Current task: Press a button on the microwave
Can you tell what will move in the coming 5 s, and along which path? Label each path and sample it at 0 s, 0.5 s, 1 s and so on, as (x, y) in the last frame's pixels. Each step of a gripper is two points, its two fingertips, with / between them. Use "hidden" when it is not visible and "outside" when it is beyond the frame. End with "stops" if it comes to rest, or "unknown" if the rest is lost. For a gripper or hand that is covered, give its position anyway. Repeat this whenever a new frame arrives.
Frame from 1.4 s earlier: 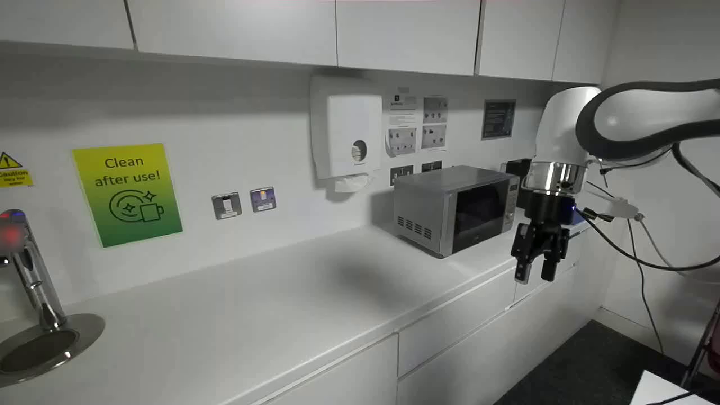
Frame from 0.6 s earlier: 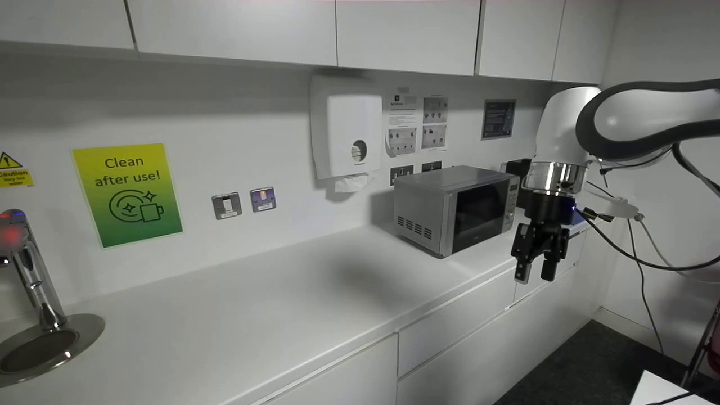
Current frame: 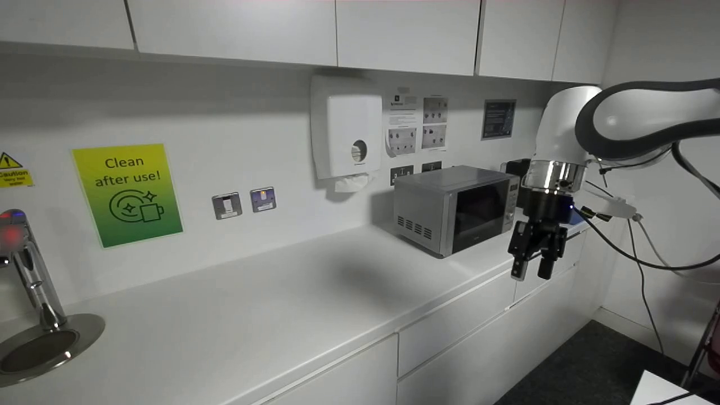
gripper: (541, 278)/(517, 279) (526, 230)/(499, 219) (526, 209)/(500, 192) (526, 209)/(499, 192) (513, 193)/(492, 173) (510, 180)/(498, 156) (496, 167)/(490, 143) stops

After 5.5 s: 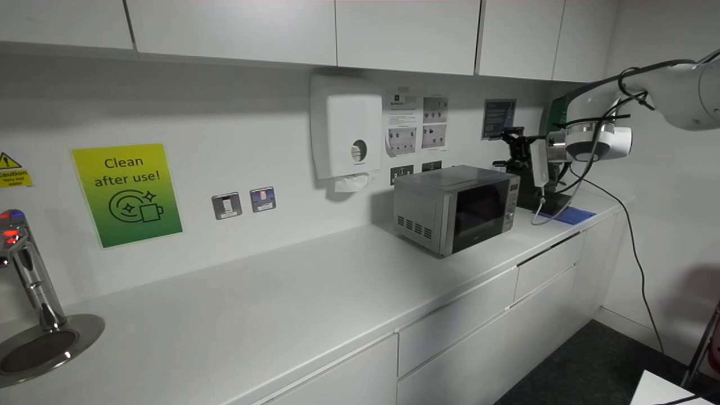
gripper: (493, 164)/(489, 141) (508, 156)/(510, 131) (519, 172)/(524, 148) (528, 184)/(533, 161) (531, 183)/(534, 162) (529, 200)/(529, 179) (530, 201)/(529, 180) (531, 210)/(529, 189) (530, 217)/(529, 204) (526, 211)/(526, 210) (522, 210)/(522, 210)

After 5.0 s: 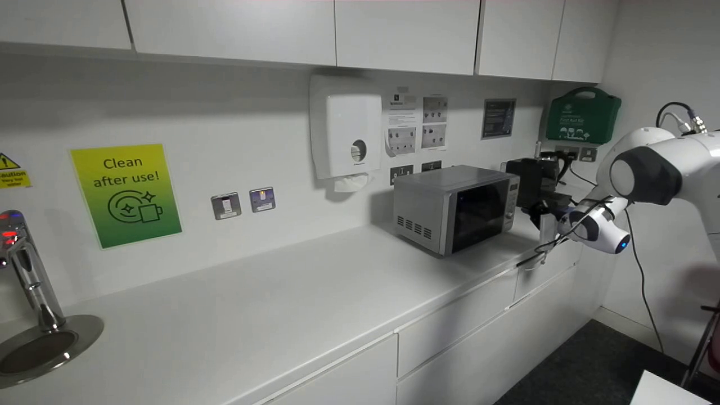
gripper: (522, 210)/(522, 210) (520, 208)/(520, 208) (518, 207)/(518, 207) (515, 206)/(515, 206) (514, 208)/(514, 208) (511, 209)/(511, 209) (508, 208)/(508, 208) (509, 209)/(509, 209) (509, 211)/(509, 211) (509, 212)/(509, 212) (536, 220)/(536, 220)

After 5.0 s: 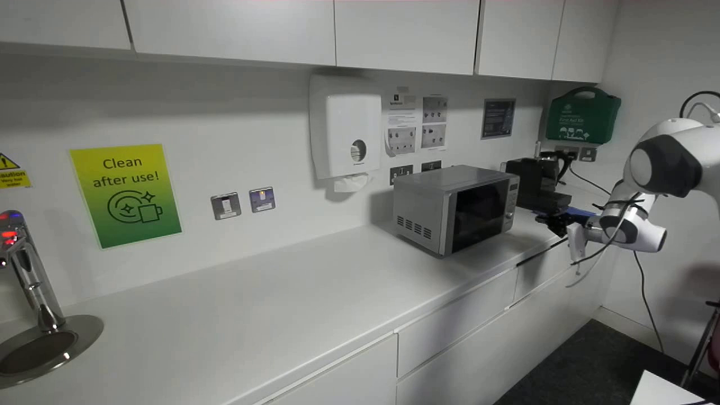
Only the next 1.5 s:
gripper: (536, 220)/(536, 220) (577, 245)/(577, 245) (583, 272)/(583, 272) (582, 285)/(582, 285)

